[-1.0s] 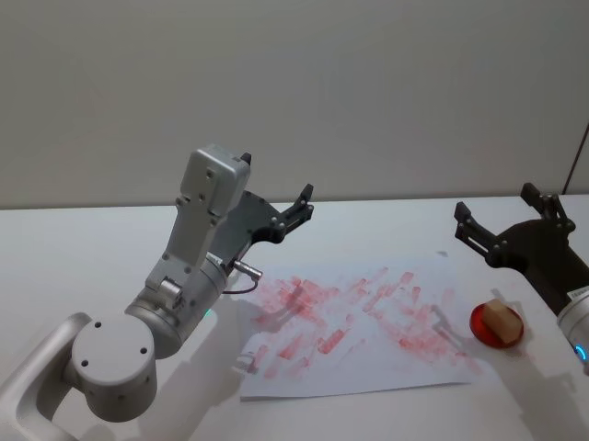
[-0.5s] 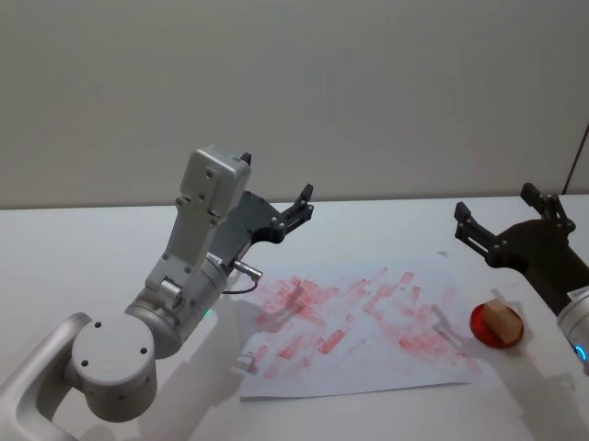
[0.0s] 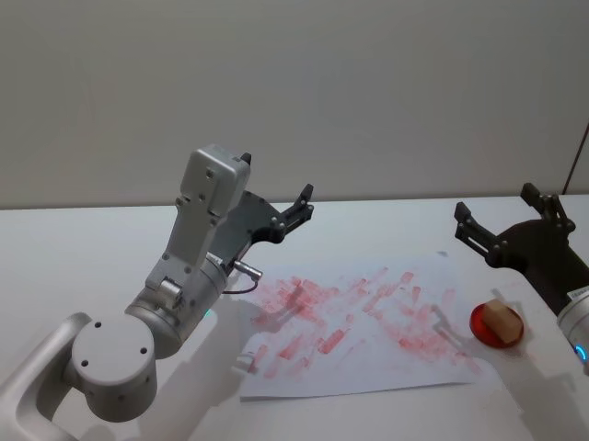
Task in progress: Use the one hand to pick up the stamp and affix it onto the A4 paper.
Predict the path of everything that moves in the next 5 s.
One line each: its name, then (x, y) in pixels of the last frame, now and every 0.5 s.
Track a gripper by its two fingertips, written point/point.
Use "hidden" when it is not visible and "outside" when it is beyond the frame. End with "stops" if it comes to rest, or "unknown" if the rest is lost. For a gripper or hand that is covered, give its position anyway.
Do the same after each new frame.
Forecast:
wooden stamp: (502, 321) (502, 321) (502, 321) (502, 321) (502, 321) (502, 321) (502, 320) (502, 318) (491, 301) (454, 276) (420, 286)
robot's right gripper: (459, 211)/(522, 192) (463, 216)/(525, 197) (491, 248)/(557, 233) (504, 295)/(570, 282) (493, 317)/(555, 304) (482, 323)/(541, 308) (483, 320)/(524, 309) (495, 317)/(509, 313) (488, 302)/(501, 298) (448, 269)/(461, 263) (406, 287)/(416, 280)

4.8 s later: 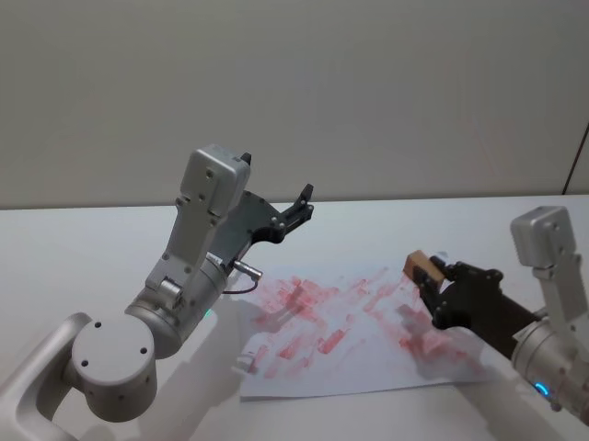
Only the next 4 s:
wooden stamp: (423, 272) (414, 308) (407, 337) (409, 331) (416, 288) (455, 278) (496, 283) (504, 296) (504, 308)
robot's right gripper: (418, 273)/(430, 266) (399, 317)/(410, 310) (401, 342)/(411, 335) (403, 335)/(413, 328) (408, 290)/(419, 283) (448, 261)/(460, 254) (492, 285)/(505, 280) (499, 295)/(512, 290) (496, 308)/(509, 303)

